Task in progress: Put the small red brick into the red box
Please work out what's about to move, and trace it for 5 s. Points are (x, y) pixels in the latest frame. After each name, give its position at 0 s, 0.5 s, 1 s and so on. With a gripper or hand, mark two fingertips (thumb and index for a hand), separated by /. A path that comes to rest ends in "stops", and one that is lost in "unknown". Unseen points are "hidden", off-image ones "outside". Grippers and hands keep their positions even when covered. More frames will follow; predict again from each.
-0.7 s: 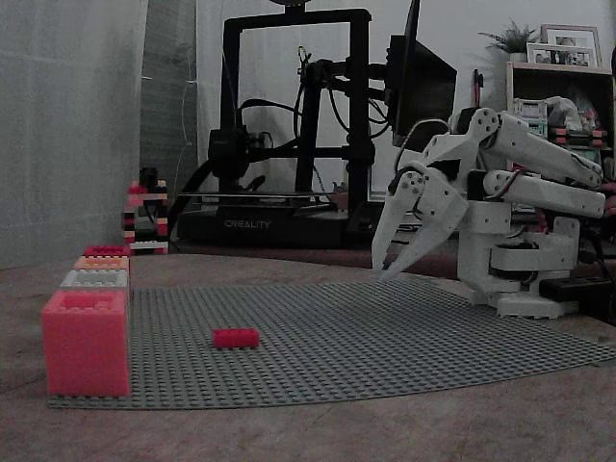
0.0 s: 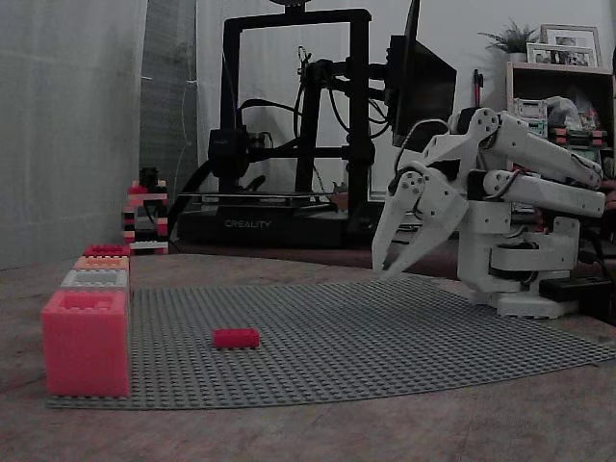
human hand on the right: (607, 197)/(602, 189) (598, 176)/(591, 172) (589, 156)/(580, 155) (580, 135)/(570, 138) (576, 136)/(564, 140) (573, 137)/(561, 141) stops
gripper: (380, 276)/(380, 276) (332, 245)/(332, 245) (268, 239)/(267, 238) (271, 274)/(271, 277) (252, 303)/(251, 307) (241, 324)/(239, 329) (236, 339)/(232, 345) (233, 344)/(230, 346) (228, 333)/(227, 334) (229, 335)/(226, 338) (234, 336)/(229, 342)

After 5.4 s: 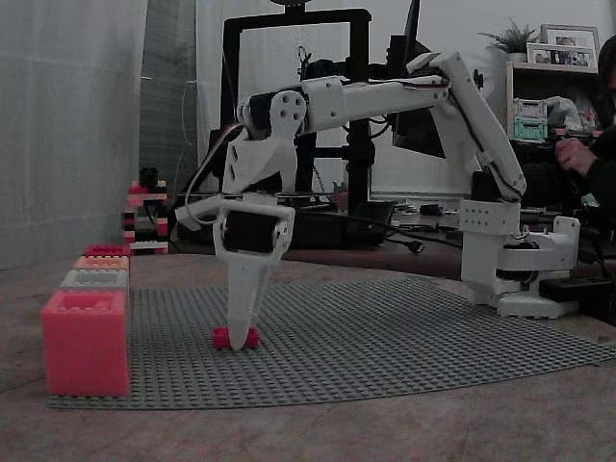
small red brick: (235, 338) (231, 325) (176, 261) (120, 191) (120, 210) (120, 222) hidden hidden hidden hidden hidden
human hand on the left: outside outside outside outside outside outside outside (498, 154)/(488, 160) (549, 188)/(542, 195) (555, 204)/(534, 207) outside
human hand on the right: (567, 140)/(556, 144) (567, 140)/(555, 144) (563, 141)/(552, 146) (556, 149)/(543, 154) (548, 158)/(536, 165) (548, 159)/(535, 166) (554, 151)/(542, 157) (576, 147)/(565, 154) (608, 167)/(598, 177) (611, 188)/(604, 197) (611, 192)/(604, 200)
gripper: (241, 344)/(237, 351) (231, 341)/(228, 343) (159, 267)/(149, 262) (118, 210)/(111, 202) (122, 219)/(116, 211) (117, 230)/(109, 221) (116, 229)/(108, 218) (145, 179)/(145, 179) (309, 219)/(309, 219) (363, 268)/(363, 268) (374, 273)/(374, 273)

